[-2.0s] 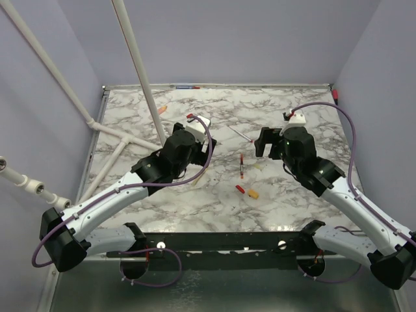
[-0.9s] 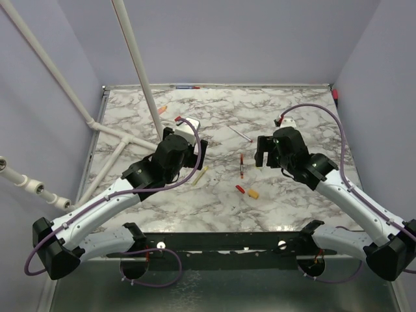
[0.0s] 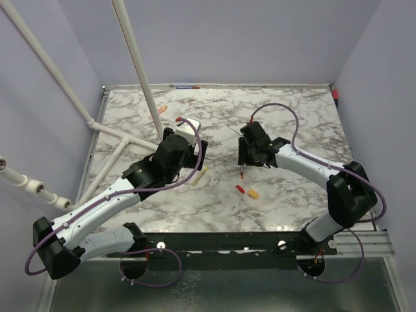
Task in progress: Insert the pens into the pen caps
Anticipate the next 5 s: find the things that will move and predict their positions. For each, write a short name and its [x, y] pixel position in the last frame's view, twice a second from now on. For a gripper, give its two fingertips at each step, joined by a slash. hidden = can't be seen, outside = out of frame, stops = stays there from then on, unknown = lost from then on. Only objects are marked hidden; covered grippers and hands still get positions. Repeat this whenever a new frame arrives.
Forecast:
red pen: [242, 166] [242, 166] [242, 166] [241, 166] [242, 163] [242, 159] [237, 163] [228, 169] [223, 172] [220, 174] [219, 174]
robot's left gripper: [181, 144]/[203, 152] [180, 143]/[202, 151] [180, 143]/[202, 152] [181, 144]/[202, 152] [183, 146]/[205, 155] [200, 152]/[219, 164] [218, 167]/[231, 177] [227, 168]/[234, 176] [231, 170]/[233, 174] [232, 172]/[233, 174] [232, 174]/[232, 175]
robot's right gripper: [240, 161]/[250, 162] [239, 156]/[245, 156] [240, 159]/[244, 159] [242, 158]/[242, 158] [244, 157]/[244, 157] [243, 150]/[243, 150] [235, 153]/[235, 153] [223, 161]/[223, 161] [218, 161]/[218, 161] stops

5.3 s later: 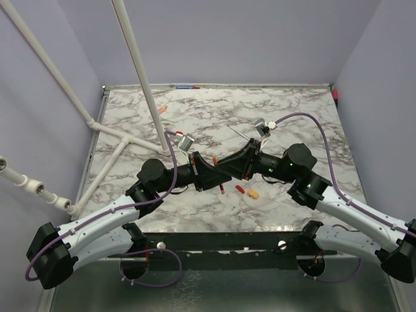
red pen: [218, 175] [212, 174] [200, 174] [196, 175] [193, 174] [193, 174] [193, 174] [193, 174] [194, 174] [201, 178] [209, 186]
robot's left gripper: [231, 176]/[231, 176] [225, 173]/[225, 173] [209, 175]/[210, 176] [204, 178]/[205, 178] [202, 174]/[202, 175] [201, 174]/[201, 174] [201, 174]/[201, 174] [201, 174]/[201, 174] [201, 174]/[202, 174] [211, 180]/[211, 180] [220, 190]/[221, 190]
robot's right gripper: [216, 164]/[217, 162] [227, 157]/[234, 153] [239, 170]/[250, 168] [245, 177]/[256, 179] [246, 179]/[256, 182] [245, 177]/[253, 181] [247, 180]/[253, 183] [250, 181]/[250, 181] [250, 174]/[250, 174] [241, 155]/[241, 155] [223, 148]/[223, 148]

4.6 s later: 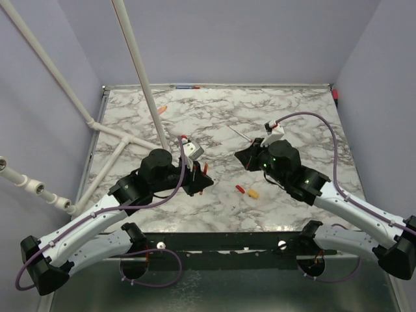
red pen: [203, 179] [210, 187] [211, 191] [210, 192] [209, 193] [208, 193] [207, 194] [206, 194] [205, 194] [206, 193] [204, 185]
clear pen cap: hidden [218, 149] [213, 156] [210, 164] [208, 167] [207, 168] [206, 170] [205, 171] [204, 172] [204, 172] [202, 167]
robot's left gripper: [213, 181]/[214, 182] [221, 192]/[222, 192] [223, 196]/[223, 196] [222, 196]/[222, 197] [221, 197]/[221, 197] [221, 197]/[221, 197] [220, 197]/[220, 198] [219, 198]/[219, 198] [218, 197]/[218, 197] [218, 195]/[219, 196] [217, 186]/[217, 187]
robot's right gripper: [238, 153]/[238, 153] [220, 149]/[220, 149] [214, 155]/[214, 155] [210, 165]/[210, 165] [209, 166]/[209, 166] [208, 167]/[208, 167] [206, 169]/[206, 169] [205, 172]/[205, 172] [204, 174]/[204, 174] [204, 173]/[204, 173] [205, 182]/[208, 173]

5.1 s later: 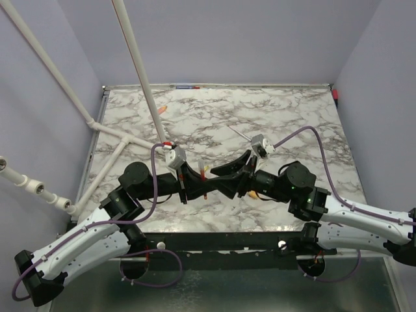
red pen: [203, 183] [198, 176] [197, 176] [196, 176] [197, 178] [198, 179] [198, 179] [196, 179] [197, 180] [195, 183] [193, 186]
robot's left gripper: [216, 185]/[217, 185] [209, 176]/[210, 176] [207, 176]/[208, 176] [207, 176]/[208, 177] [206, 179]/[207, 179] [207, 179]/[208, 180] [207, 179]/[208, 179] [206, 180]/[206, 181] [206, 181]/[206, 182] [205, 184]/[205, 185] [200, 181]/[202, 183]
robot's right gripper: [207, 179]/[210, 170] [201, 160]/[209, 151] [192, 156]/[199, 150] [190, 157]/[194, 154] [192, 159]/[193, 159] [196, 159]/[196, 159] [196, 159]/[197, 159] [196, 162]/[196, 162] [197, 162]/[197, 162] [196, 163]/[196, 163] [197, 166]/[197, 166]

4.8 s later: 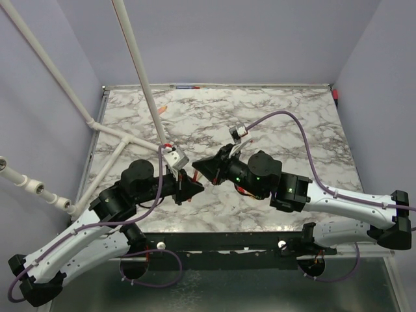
red pen: [193, 185] [194, 187] [198, 190] [196, 186] [195, 182] [190, 178] [184, 177] hidden hidden [170, 194] [170, 194]
clear pen cap: hidden hidden hidden hidden hidden hidden [186, 157] hidden hidden hidden [170, 179]
robot's left gripper: [203, 185]/[204, 186] [197, 178]/[197, 179] [195, 172]/[201, 180] [196, 174]/[202, 182] [200, 179]/[201, 179] [197, 174]/[197, 174] [186, 174]/[186, 174] [173, 186]/[173, 186] [171, 190]/[172, 190] [168, 189]/[175, 188] [162, 155]/[169, 153]
robot's right gripper: [195, 163]/[195, 163] [197, 166]/[197, 166] [199, 168]/[199, 168] [198, 163]/[198, 163] [197, 159]/[197, 159] [198, 161]/[206, 158] [220, 167]/[233, 163] [229, 174]/[241, 171] [229, 177]/[241, 174] [228, 178]/[241, 174] [230, 175]/[243, 171]

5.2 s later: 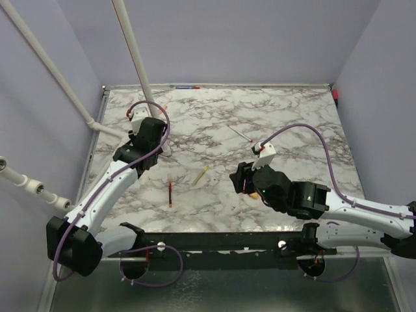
robot's left gripper: [146, 147]/[154, 145] [124, 148]/[131, 145] [119, 125]/[129, 120] [129, 117]/[142, 114] [139, 110]/[151, 108] [146, 108]/[160, 108] [154, 112]/[166, 114] [155, 113]/[159, 113] [152, 112]/[153, 113] [130, 110]/[130, 109] [122, 114]/[123, 114]
robot's right gripper: [231, 174]/[243, 171] [228, 174]/[241, 170] [227, 176]/[239, 171] [227, 180]/[239, 174] [227, 184]/[239, 178] [225, 186]/[237, 180] [226, 186]/[238, 181] [226, 186]/[238, 181] [226, 187]/[238, 182] [225, 189]/[236, 183] [223, 187]/[235, 181]

